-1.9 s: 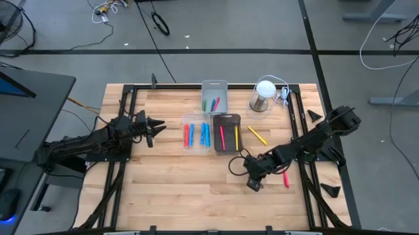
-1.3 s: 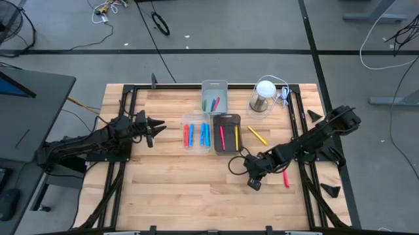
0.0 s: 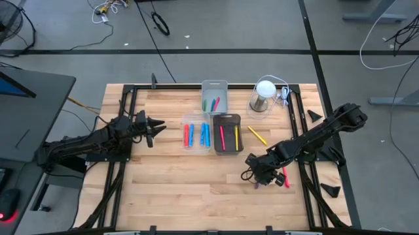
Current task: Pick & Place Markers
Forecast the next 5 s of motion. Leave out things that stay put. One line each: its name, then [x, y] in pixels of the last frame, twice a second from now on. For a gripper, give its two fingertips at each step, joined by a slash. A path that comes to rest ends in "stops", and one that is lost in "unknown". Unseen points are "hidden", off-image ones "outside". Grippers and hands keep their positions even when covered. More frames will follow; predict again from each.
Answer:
purple marker: [259, 181] [258, 182] [258, 182] hidden hidden hidden hidden hidden hidden hidden [208, 106]
robot's right gripper: [261, 179]/[255, 175] [260, 179]/[254, 176] [258, 181]/[252, 177] [255, 180]/[254, 179] [251, 178]/[250, 176] [243, 161]/[243, 160] [242, 144]/[243, 144] [231, 122]/[232, 122] [218, 98]/[220, 98] [214, 96]/[215, 96] [213, 105]/[214, 105]

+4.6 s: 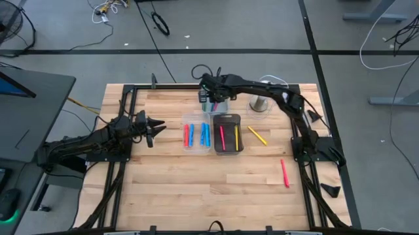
robot's right gripper: [213, 99]/[215, 99] [212, 105]/[213, 104] [210, 105]/[214, 104] [210, 104]/[216, 103] [223, 106]/[228, 104] [237, 115]/[239, 113] [253, 120]/[253, 120] [260, 133]/[260, 133] [266, 148]/[266, 148] [266, 144]/[266, 144] [267, 138]/[267, 138]

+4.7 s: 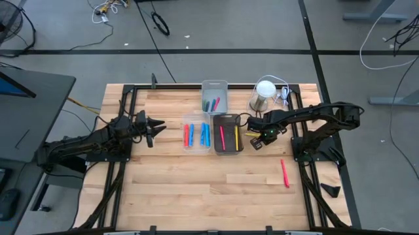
yellow marker: [257, 136] [258, 136] [259, 137] [260, 137] [260, 138] [260, 137] [261, 137] [261, 136] [261, 135] [255, 134] [245, 133]
robot's right gripper: [266, 142]/[266, 142] [268, 134]/[268, 134] [263, 131]/[263, 131] [259, 129]/[260, 128] [257, 133]/[263, 131] [256, 136]/[262, 135] [257, 139]/[263, 137] [261, 139]/[261, 139] [259, 136]/[259, 136] [254, 133]/[255, 133] [250, 133]/[250, 133]

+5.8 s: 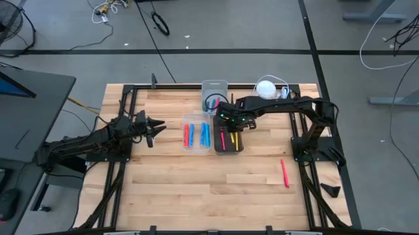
robot's right gripper: [230, 132]/[231, 132] [229, 134]/[230, 134] [225, 137]/[228, 136] [224, 137]/[230, 136] [225, 132]/[230, 131] [231, 135]/[236, 134] [252, 150]/[257, 149] [272, 165]/[277, 163] [286, 173]/[290, 171] [285, 180]/[289, 178] [282, 178]/[288, 177]

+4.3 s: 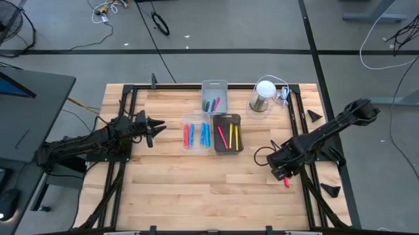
pink marker: [285, 173] [285, 173] [285, 173] [277, 174] [269, 173] [262, 171] [255, 170] [253, 174] [254, 182] [255, 185] [255, 186]
robot's right gripper: [289, 178]/[294, 175] [284, 178]/[289, 176] [283, 177]/[288, 176] [276, 176]/[277, 176] [268, 171]/[269, 171] [263, 173]/[264, 173] [257, 173]/[257, 172] [252, 174]/[252, 173] [254, 168]/[253, 167] [259, 170]/[258, 168] [261, 179]/[257, 171]

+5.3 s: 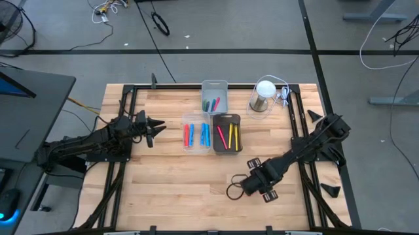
robot's right gripper: [260, 187]/[256, 179] [259, 188]/[255, 181] [257, 190]/[253, 183] [254, 188]/[254, 187] [256, 185]/[256, 185] [248, 173]/[247, 173] [231, 146]/[231, 146] [224, 126]/[224, 126] [225, 131]/[225, 131] [229, 136]/[227, 136] [231, 133]/[224, 131]

